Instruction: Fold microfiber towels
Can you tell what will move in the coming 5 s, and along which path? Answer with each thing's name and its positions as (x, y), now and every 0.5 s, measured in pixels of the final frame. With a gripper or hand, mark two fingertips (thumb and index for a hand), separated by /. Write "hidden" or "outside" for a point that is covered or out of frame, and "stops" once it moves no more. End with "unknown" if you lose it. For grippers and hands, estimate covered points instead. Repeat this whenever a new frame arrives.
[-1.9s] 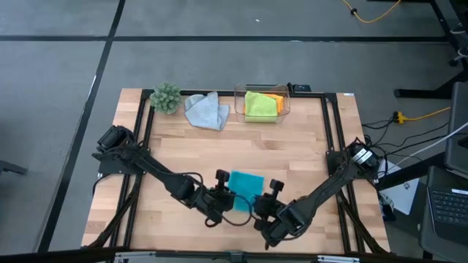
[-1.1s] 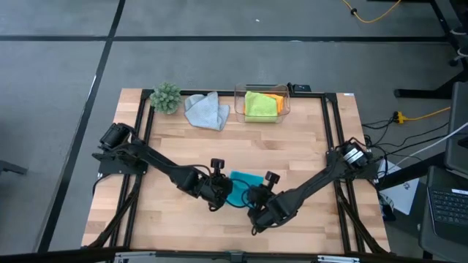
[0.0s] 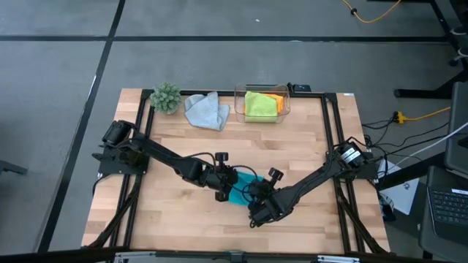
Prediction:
robot's left gripper: (235, 174)/(235, 177) (233, 169)/(233, 174) (227, 170)/(227, 176) (219, 182)/(219, 188) stops
robot's right gripper: (258, 182)/(258, 182) (255, 181)/(259, 174) (256, 185)/(260, 178) (252, 205)/(254, 197) (243, 215)/(244, 206) (241, 223)/(240, 210) (237, 214)/(237, 201) (241, 205)/(242, 192) (241, 205)/(242, 192) (242, 208)/(243, 196) (243, 197)/(245, 185)

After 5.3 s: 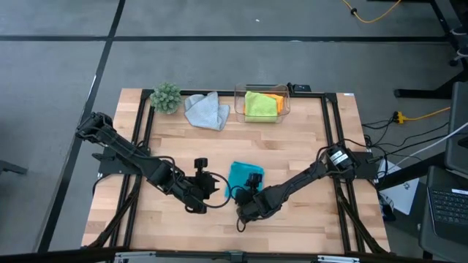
teal microfiber towel: (244, 181) (243, 180) (242, 179) (241, 179) (241, 178) (241, 178) (241, 178) (241, 178) (246, 170) (257, 155) (261, 127)
robot's right gripper: (244, 196)/(246, 184) (243, 193)/(245, 181) (241, 187)/(243, 182) (241, 183)/(241, 182) (240, 184)/(240, 183) (239, 184)/(240, 183) (239, 184)/(240, 183) (239, 184)/(240, 183) (246, 174)/(246, 173) (263, 154)/(263, 153) (263, 116)/(263, 116)

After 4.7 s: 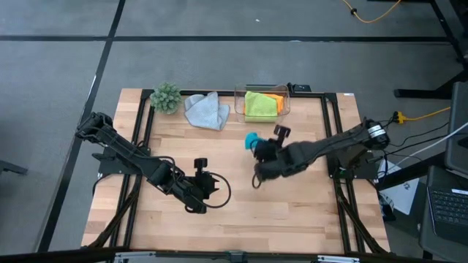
teal microfiber towel: (261, 148) (261, 113) (260, 96) (259, 94) (259, 90) (260, 87) (260, 93) (260, 99) (260, 105) stops
human hand: outside outside (301, 258)/(292, 246) (301, 252)/(290, 239) (301, 246)/(290, 231) (302, 245)/(291, 230) (302, 249)/(292, 236) (299, 257)/(291, 246) (297, 261)/(289, 252) (298, 261)/(290, 251) outside
robot's left gripper: (219, 182)/(219, 188) (219, 182)/(219, 188) (219, 175)/(219, 181) (221, 165)/(222, 170) stops
robot's right gripper: (265, 142)/(265, 142) (263, 107)/(264, 107) (260, 94)/(260, 93) (259, 89)/(259, 88) (261, 85)/(261, 84) (260, 81)/(260, 80) (262, 92)/(262, 91) (261, 101)/(262, 99) (260, 113)/(261, 107) (258, 109)/(259, 100) (256, 111)/(262, 105)

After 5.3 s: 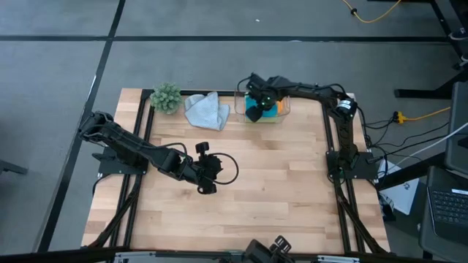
light gray microfiber towel: (206, 111) (206, 111) (206, 111) (206, 111) (206, 111) (206, 111) (206, 111) (206, 111) (207, 112) (208, 127) (209, 141)
robot's left gripper: (222, 163)/(223, 168) (221, 163)/(223, 168) (220, 162)/(221, 168) (220, 162)/(221, 168) (221, 162)/(222, 168) (228, 163)/(229, 168) (199, 136)/(202, 140) (195, 121)/(199, 123) (197, 122)/(200, 123) (212, 164)/(215, 166) (237, 180)/(238, 183)
robot's right gripper: (255, 115)/(262, 110) (256, 108)/(262, 103) (270, 102)/(276, 95) (270, 112)/(275, 105) (270, 96)/(276, 89) (278, 94)/(283, 86) (280, 94)/(285, 85) (277, 103)/(282, 93) (275, 105)/(279, 95) (276, 106)/(280, 96) (280, 114)/(284, 104)

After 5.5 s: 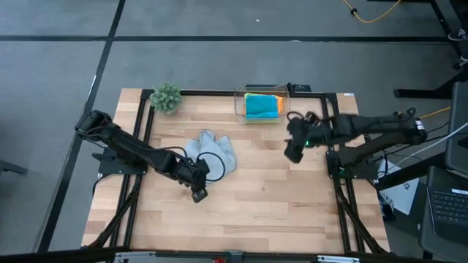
light gray microfiber towel: (210, 156) (209, 157) (209, 157) (209, 157) (209, 157) (209, 156) (212, 155) (227, 157) (255, 159) (262, 160) (262, 161)
robot's left gripper: (204, 183)/(206, 187) (196, 188)/(197, 192) (194, 180)/(195, 184) stops
robot's right gripper: (286, 141)/(291, 131) (243, 174)/(243, 164) (209, 185)/(209, 174) (195, 186)/(196, 175) (197, 185)/(199, 175) (202, 181)/(202, 181) (215, 179)/(215, 179) (233, 147)/(233, 147) (262, 124)/(262, 123) (266, 123)/(266, 123) (265, 130)/(265, 130)

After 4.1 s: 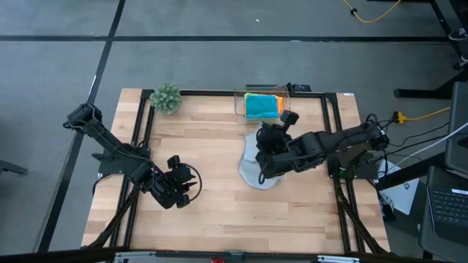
light gray microfiber towel: (262, 159) (262, 160) (263, 161) (264, 162) (260, 167) (252, 177) (249, 181) (249, 179) (249, 178) (250, 180) (251, 181)
robot's left gripper: (196, 178)/(197, 183) (196, 178)/(197, 183) (196, 178)/(197, 183) (207, 162)/(209, 167) (226, 144)/(228, 149) (239, 142)/(240, 148) (245, 146)/(244, 157) (250, 152)/(249, 163) (245, 147)/(246, 157) (242, 159)/(241, 168) (237, 172)/(236, 180)
robot's right gripper: (263, 124)/(263, 124) (266, 124)/(266, 124) (265, 135)/(265, 134) (264, 150)/(264, 149) (252, 154)/(252, 154) (253, 163)/(253, 163) (251, 162)/(251, 161) (247, 157)/(247, 157) (248, 156)/(248, 156) (253, 163)/(253, 163) (254, 161)/(254, 161)

